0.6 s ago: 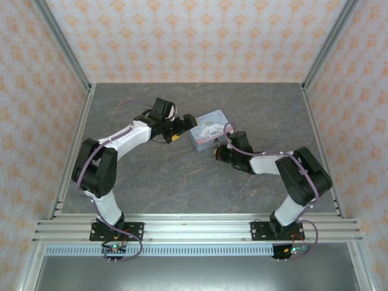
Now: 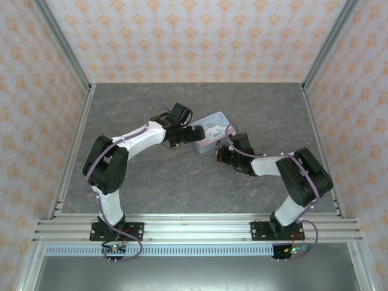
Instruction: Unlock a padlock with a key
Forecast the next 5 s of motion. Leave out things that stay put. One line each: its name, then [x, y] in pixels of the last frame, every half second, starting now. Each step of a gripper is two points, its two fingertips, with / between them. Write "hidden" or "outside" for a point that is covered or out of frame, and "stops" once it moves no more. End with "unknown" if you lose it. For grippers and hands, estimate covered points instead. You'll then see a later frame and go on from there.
small teal padlock: [218, 145] [220, 145] [221, 144] [222, 143] [224, 141] [225, 140] [227, 143] [217, 156] [190, 167] [188, 168] [186, 169]
small metal key: [218, 151] [219, 150] [220, 149] [221, 148] [223, 146] [225, 144] [225, 148] [215, 161] [189, 172] stops
robot's left gripper: [184, 142]/[203, 138] [184, 142]/[204, 140] [186, 142]/[205, 140] [187, 142]/[206, 139] [188, 142]/[207, 139] [189, 142]/[208, 139] [190, 142]/[208, 139] [188, 142]/[207, 139] [177, 137]/[196, 131] [174, 136]/[193, 130] [159, 126]/[179, 121]
robot's right gripper: [216, 154]/[216, 154] [217, 154]/[217, 154] [218, 152]/[218, 152] [220, 150]/[220, 150] [220, 147]/[220, 147] [225, 142]/[225, 142] [227, 145]/[227, 145] [216, 159]/[216, 159] [186, 170]/[186, 170] [192, 167]/[200, 170] [225, 146]/[240, 151]

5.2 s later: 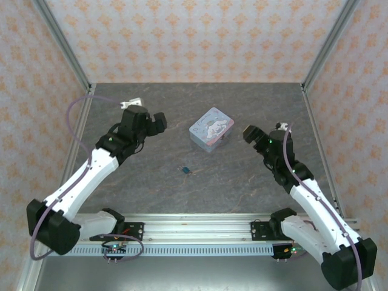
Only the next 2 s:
robot's left gripper: [139, 122]/[162, 118] [102, 128]/[126, 122] [114, 135]/[136, 133] [121, 135]/[142, 135] [121, 135]/[142, 135]
robot's right gripper: [245, 131]/[264, 139] [279, 131]/[301, 140] [268, 140]/[289, 144] [264, 131]/[285, 134] [261, 133]/[282, 134]

